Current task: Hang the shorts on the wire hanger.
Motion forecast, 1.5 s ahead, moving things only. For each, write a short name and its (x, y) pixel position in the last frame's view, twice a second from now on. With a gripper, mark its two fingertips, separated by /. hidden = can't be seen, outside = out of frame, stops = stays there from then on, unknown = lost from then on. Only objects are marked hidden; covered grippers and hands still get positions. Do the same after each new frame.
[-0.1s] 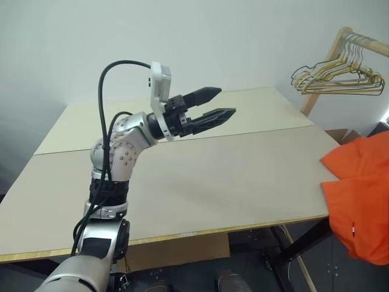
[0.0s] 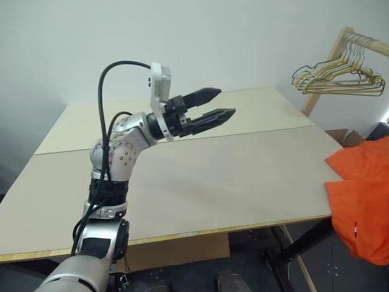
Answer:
orange shorts: (365, 195) (364, 207) (363, 219) (367, 235)
left gripper: (221, 91)/(236, 110) (208, 100)/(223, 120) (195, 110)/(210, 130) (181, 121)/(194, 144)

